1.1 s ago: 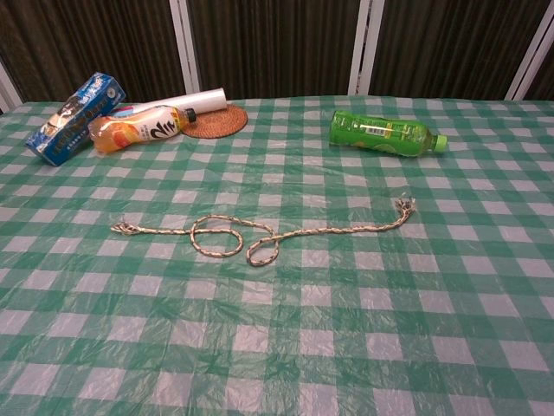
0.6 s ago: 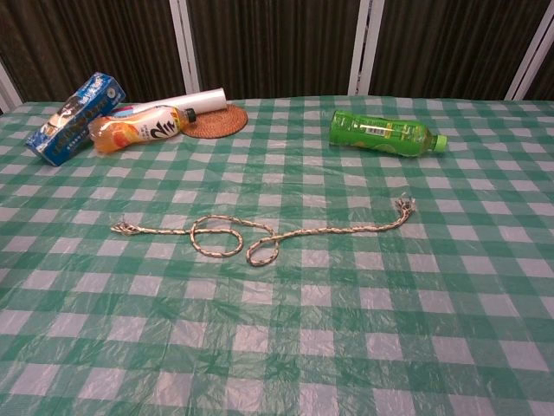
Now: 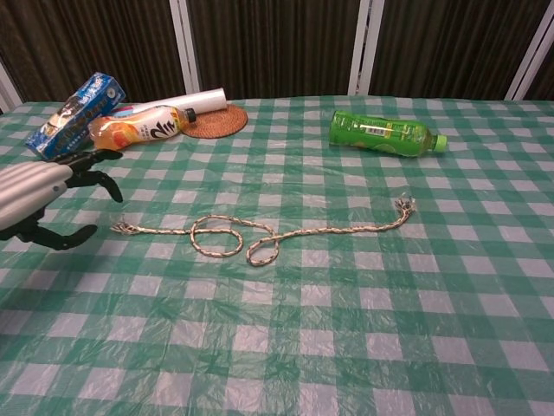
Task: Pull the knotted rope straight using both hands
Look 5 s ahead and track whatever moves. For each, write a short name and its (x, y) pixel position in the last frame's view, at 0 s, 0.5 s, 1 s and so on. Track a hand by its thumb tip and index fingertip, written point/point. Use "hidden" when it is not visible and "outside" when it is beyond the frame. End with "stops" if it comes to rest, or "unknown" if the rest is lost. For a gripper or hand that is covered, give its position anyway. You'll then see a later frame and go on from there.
beige braided rope: (260, 233) (260, 233) (260, 233) (257, 233) (252, 234) (247, 235) (245, 235) (244, 235) (243, 235) (244, 234) (261, 226)
left robot hand: (95, 227)/(120, 201) (129, 234)/(146, 217) (133, 235)/(141, 225) (126, 232)/(130, 226) (116, 229)/(119, 223) (107, 229)/(109, 223) (102, 228)/(104, 223) (100, 227)/(103, 222) (98, 226)/(101, 221) (93, 224)/(96, 219) (76, 220)/(79, 215)
right robot hand: outside outside outside outside outside (474, 207)/(452, 186) (431, 213)/(417, 199) (409, 220)/(398, 210) (402, 222)/(397, 217) (411, 217)/(408, 213) (462, 198)/(458, 194)

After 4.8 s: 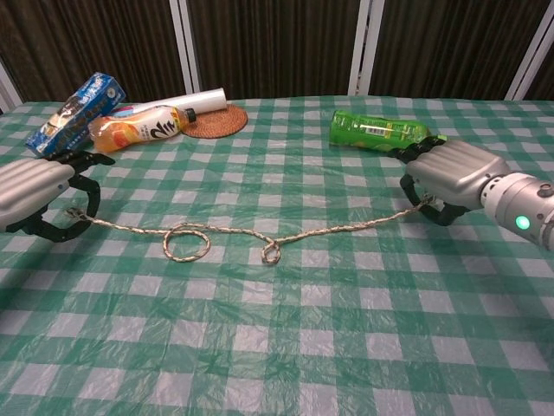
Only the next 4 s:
beige braided rope: (245, 232) (285, 218) (309, 228) (316, 222) (319, 223) (320, 235) stops
left robot hand: (88, 222)/(91, 217) (58, 217)/(61, 211) (46, 223)/(49, 217) (43, 223)/(46, 217) (47, 227)/(50, 221) (55, 235)/(58, 229) (55, 242)/(89, 185) outside outside
right robot hand: (422, 208)/(418, 205) (523, 183)/(518, 179) outside outside outside outside outside outside outside

